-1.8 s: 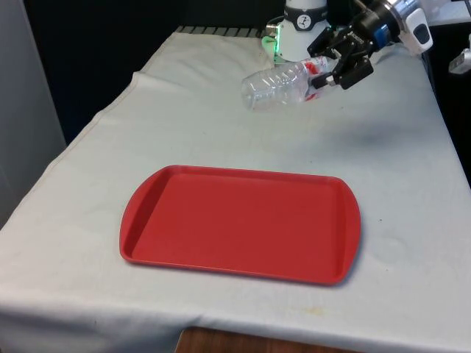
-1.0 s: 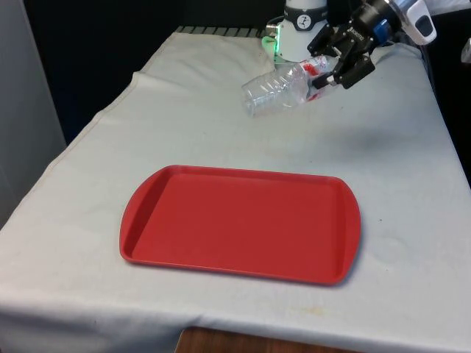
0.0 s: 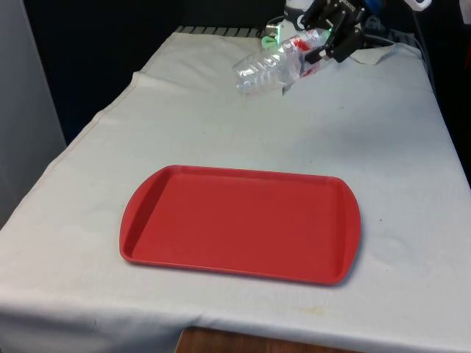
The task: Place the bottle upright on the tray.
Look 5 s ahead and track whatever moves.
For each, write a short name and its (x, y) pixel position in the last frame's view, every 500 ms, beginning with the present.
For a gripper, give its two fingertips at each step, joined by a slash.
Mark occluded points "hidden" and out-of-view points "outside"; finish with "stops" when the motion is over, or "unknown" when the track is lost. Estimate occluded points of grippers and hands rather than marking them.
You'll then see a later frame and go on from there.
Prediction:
clear plastic bottle: (285, 60) (285, 59) (284, 61) (283, 63) (282, 59) (281, 54) (284, 52) (293, 53) (302, 54) (309, 56) (317, 57)
black two-finger gripper: (308, 59)/(300, 47) (308, 56)/(300, 45) (308, 56)/(300, 46) (307, 59)/(300, 49) (306, 52)/(299, 42) (305, 45)/(298, 36) (306, 41)/(301, 33) (312, 42)/(307, 33) (318, 43)/(314, 34) (323, 44)/(322, 35) (329, 43)/(328, 35)

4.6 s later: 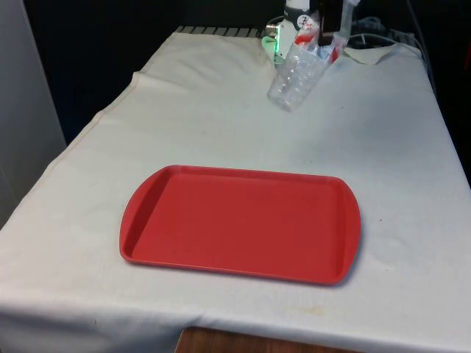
clear plastic bottle: (311, 57) (319, 57) (327, 57) (335, 57) (340, 51) (342, 40) (337, 39) (329, 45) (322, 58) (315, 71) (308, 85)
black two-finger gripper: (325, 44)/(323, 35) (330, 43)/(329, 35) (336, 42)/(335, 34) (342, 41)/(341, 34) (346, 35)/(346, 28) (346, 23)/(347, 17) (341, 21)/(343, 16) (331, 27)/(334, 22) (323, 41)/(326, 35) (315, 57)/(319, 51) (308, 73)/(312, 66)

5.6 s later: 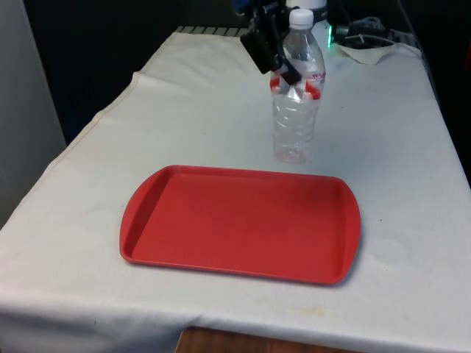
clear plastic bottle: (297, 91) (288, 98) (277, 106) (267, 116) (256, 130) (246, 144) (238, 157) (236, 160) (236, 161) stops
black two-finger gripper: (295, 81)/(301, 74) (286, 88)/(292, 80) (275, 97)/(282, 89) (263, 107)/(271, 98) (252, 121)/(260, 113) (241, 136)/(250, 127) (233, 149)/(242, 140) (231, 152)/(241, 142) (231, 153)/(240, 143) (228, 156)/(237, 145) (227, 155)/(237, 145)

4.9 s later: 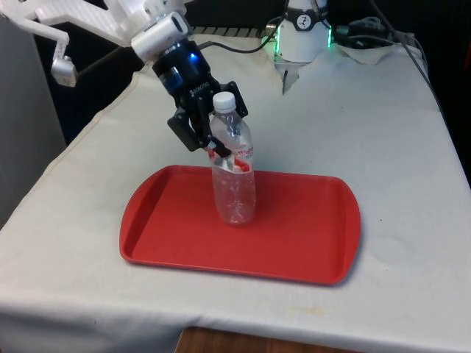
clear plastic bottle: (232, 163) (235, 163) (239, 164) (242, 165) (248, 162) stops
black two-finger gripper: (227, 154)/(236, 145) (230, 156)/(239, 146) (234, 157)/(242, 147) (232, 160)/(246, 145) (222, 165)/(257, 134) (220, 165)/(257, 133) (218, 165)/(255, 132) (208, 156)/(246, 123) (200, 145)/(238, 114) (197, 127)/(235, 98) (195, 108)/(234, 81)

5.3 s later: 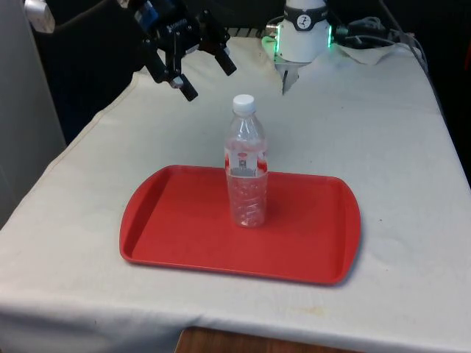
black two-finger gripper: (194, 98)/(232, 72) (192, 80)/(230, 57) (196, 64)/(232, 43) (200, 54)/(234, 36) (206, 48)/(235, 31) (213, 41)/(237, 26) (218, 34)/(239, 20) (223, 26)/(242, 13) (232, 17)/(247, 6) (239, 10)/(252, 1) outside

